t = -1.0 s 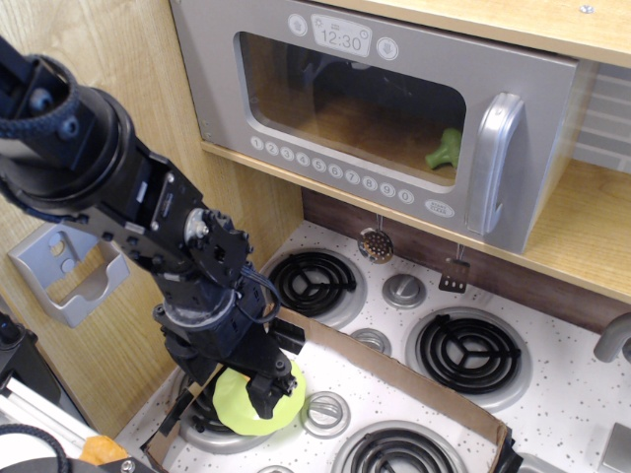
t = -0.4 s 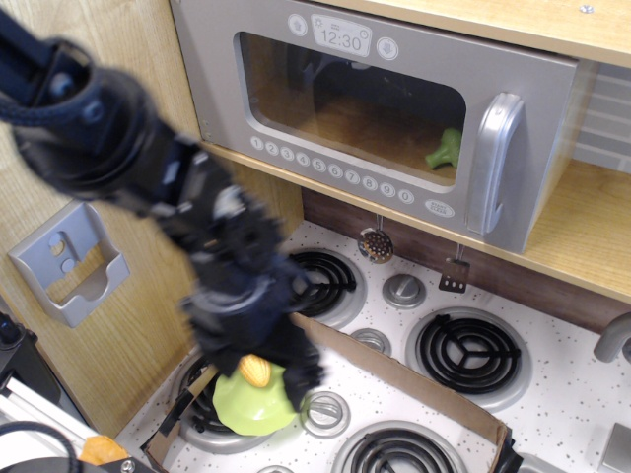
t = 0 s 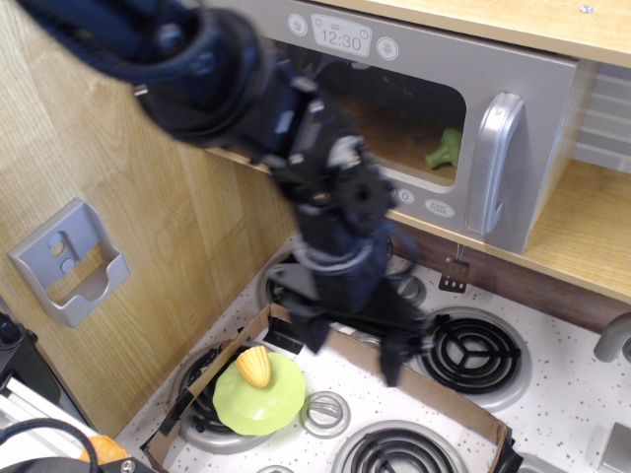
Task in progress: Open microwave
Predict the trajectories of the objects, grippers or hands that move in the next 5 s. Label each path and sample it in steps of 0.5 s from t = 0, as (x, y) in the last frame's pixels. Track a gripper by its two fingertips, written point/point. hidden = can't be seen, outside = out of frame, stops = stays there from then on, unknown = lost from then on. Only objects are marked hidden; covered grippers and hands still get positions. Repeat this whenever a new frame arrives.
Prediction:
grey microwave door: (370, 117) (370, 117) (370, 117) (370, 117) (370, 117) (367, 121) (354, 137) stops
black robot gripper: (314, 352)/(391, 385) (373, 287)/(454, 321) (401, 207)/(483, 238) (423, 187)/(504, 215) (443, 177)/(524, 204) (445, 206)/(485, 220) (407, 258)/(447, 271) (434, 325)/(505, 355) (461, 392)/(564, 439) (567, 343)/(620, 381) (576, 284)/(629, 325)

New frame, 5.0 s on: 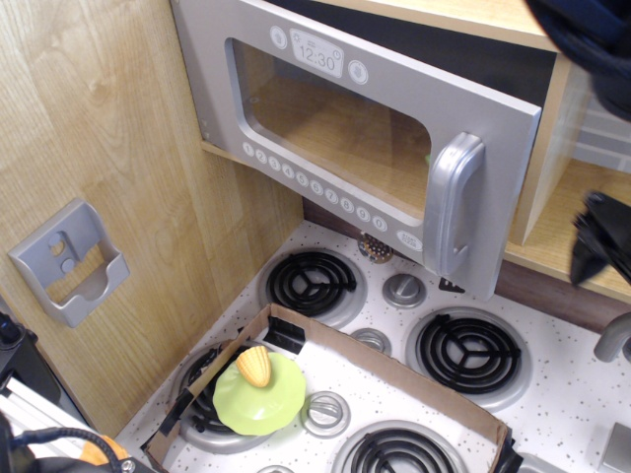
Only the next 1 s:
grey microwave door: (353, 138) (337, 150) (275, 193)
black robot gripper: (576, 284)/(629, 325) (472, 260)/(507, 319) (355, 341)/(406, 399)

